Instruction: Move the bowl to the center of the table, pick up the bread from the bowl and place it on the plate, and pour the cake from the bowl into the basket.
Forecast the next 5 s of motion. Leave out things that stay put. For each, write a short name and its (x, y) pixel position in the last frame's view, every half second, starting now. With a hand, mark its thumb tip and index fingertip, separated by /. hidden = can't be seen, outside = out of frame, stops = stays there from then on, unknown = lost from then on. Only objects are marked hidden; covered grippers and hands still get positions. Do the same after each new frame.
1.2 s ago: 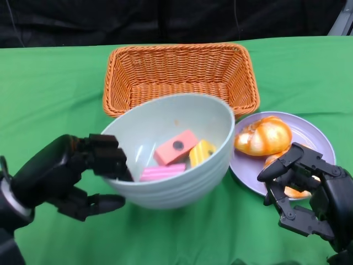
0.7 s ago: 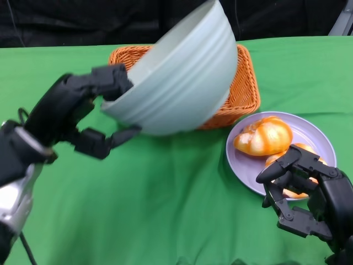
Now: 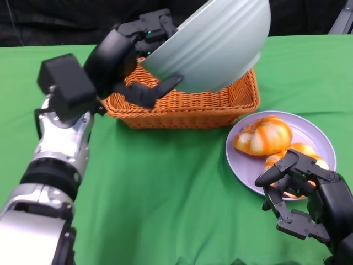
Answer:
pale blue bowl: (210, 40) (227, 23) (246, 19) (234, 15) (235, 9) (238, 11) (202, 4) (200, 53) (175, 100) (150, 136) (127, 169)
salmon pink cake slice: hidden hidden hidden (207, 78) hidden (138, 99) (137, 99) (136, 99) hidden hidden (138, 99)
left robot hand: (182, 77)/(178, 32) (213, 40)/(186, 22) (227, 15)/(203, 8) (212, 0)/(197, 8) outside outside (197, 2)/(163, 0) (166, 87)/(173, 54) (132, 151)/(148, 130) (110, 186)/(122, 173) (89, 216)/(98, 208)
right robot hand: (266, 186)/(255, 183) (265, 189)/(255, 187) (265, 193)/(254, 190) (264, 195)/(253, 192) (262, 196)/(251, 194) (261, 197)/(250, 195) (260, 198)/(250, 195) (260, 197)/(250, 194) (260, 194)/(249, 191) (263, 191)/(252, 187) (265, 187)/(255, 184)

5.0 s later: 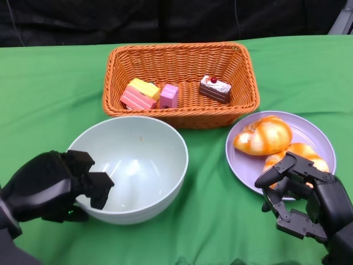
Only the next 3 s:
left robot hand: (89, 216)/(98, 208) (92, 193)/(113, 181) (94, 169)/(127, 154) (90, 149)/(126, 132) (54, 141)/(64, 133) (12, 140)/(24, 135) (15, 139)/(23, 133)
right robot hand: (265, 187)/(255, 184) (265, 188)/(254, 185) (264, 188)/(253, 185) (265, 186)/(255, 183) (273, 178)/(264, 175) (275, 179)/(266, 176) (276, 180)/(266, 177)

